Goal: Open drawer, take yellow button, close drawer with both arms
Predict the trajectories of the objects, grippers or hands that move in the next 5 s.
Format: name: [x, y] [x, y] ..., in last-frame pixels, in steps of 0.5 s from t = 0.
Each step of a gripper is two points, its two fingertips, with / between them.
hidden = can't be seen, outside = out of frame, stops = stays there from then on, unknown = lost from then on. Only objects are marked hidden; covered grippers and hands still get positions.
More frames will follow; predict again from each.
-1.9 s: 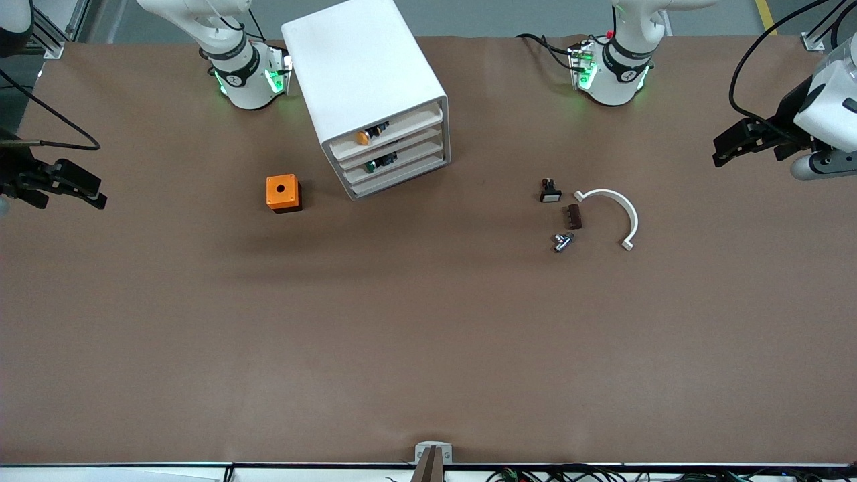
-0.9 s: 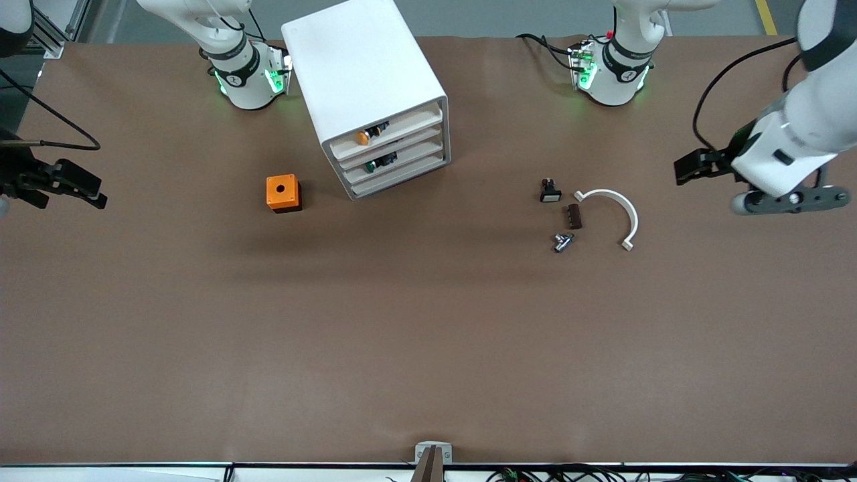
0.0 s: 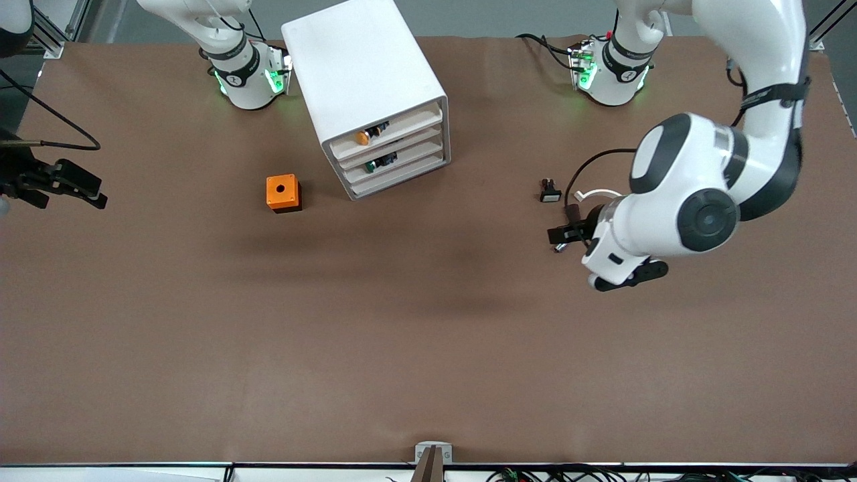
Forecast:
yellow push button: [372, 134] [372, 134] [372, 134] [372, 134] [372, 134] [372, 134] [372, 134] [372, 134] [372, 134] [372, 134] [383, 148]
white drawer: [367, 86] [367, 86] [367, 86] [367, 86] [367, 86] [367, 86] [367, 86] [367, 86] [367, 86] [367, 86] [379, 116]
robot's left gripper: [555, 233]/[598, 222] [527, 237]/[561, 214] [508, 237]/[535, 207] [490, 229]/[508, 193] [472, 218]/[479, 179] [464, 208]/[466, 170] [454, 194]/[449, 160] [424, 166]/[420, 141] [405, 141]/[403, 122] [403, 131]/[403, 127] [417, 155]/[416, 151]

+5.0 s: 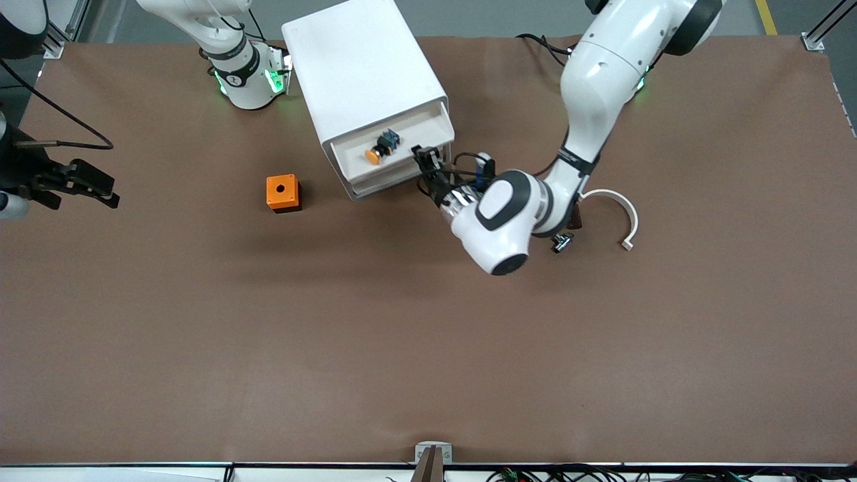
yellow push button: [383, 147] [389, 172] [392, 183] [392, 183] [392, 183] [392, 183] [392, 183] [392, 183] [391, 184] [374, 192] [286, 222]
white drawer: [379, 115] [388, 140] stops
robot's left gripper: [415, 152]/[414, 148] [424, 191]/[423, 186] [444, 215]/[439, 193] [497, 246]/[494, 212] [537, 262]/[543, 222] [571, 267]/[584, 224] [585, 266]/[608, 227] [588, 259]/[620, 227] [562, 249]/[601, 226] [512, 247]/[553, 230] [438, 243]/[479, 234]
robot's right gripper: [62, 204]/[116, 203] [109, 200]/[159, 204] [168, 202]/[212, 214] [206, 203]/[246, 221] [260, 195]/[297, 218] [341, 185]/[375, 208] [373, 179]/[408, 199] [378, 173]/[409, 191] [388, 175]/[402, 184] [375, 182]/[389, 191] [287, 221]/[303, 228]

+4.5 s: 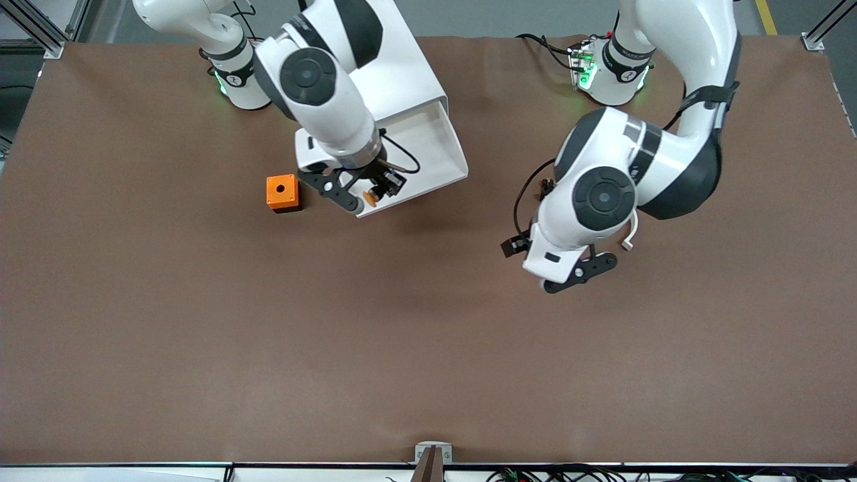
yellow push button: [380, 190] [292, 219] [204, 249] [137, 274] [143, 287] [158, 296] [179, 301] [188, 303] stops
white drawer: [392, 151] [390, 146] [389, 142] [385, 133] [376, 108] [370, 93] [368, 88] stops
robot's left gripper: [516, 247]/[557, 229] [443, 243]/[484, 234] [407, 219]/[446, 212] [392, 188]/[429, 180] [380, 158]/[417, 149] [378, 151]/[413, 141] [380, 148]/[415, 136] [403, 182]/[439, 167] [497, 251]/[534, 226] [606, 260]/[646, 236] [700, 219]/[751, 204]
robot's right gripper: [378, 180]/[393, 189] [294, 218]/[311, 225] [174, 252]/[193, 255] [123, 268]/[142, 268] [117, 287]/[134, 287] [151, 295]/[166, 294] [172, 296]/[186, 296] [161, 305]/[189, 304] [114, 297]/[154, 294] [73, 258]/[119, 253] [44, 217]/[96, 214]

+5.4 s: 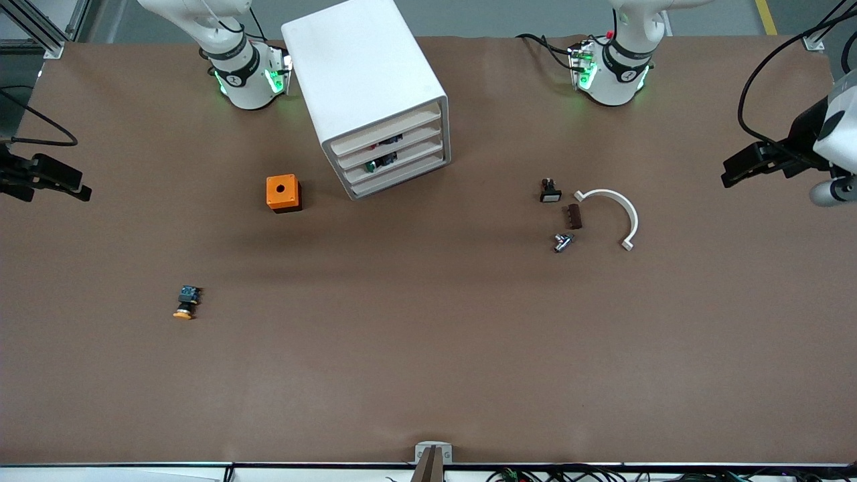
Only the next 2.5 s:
robot's left gripper: [725, 183]/[781, 174] [718, 157]/[773, 149] stops

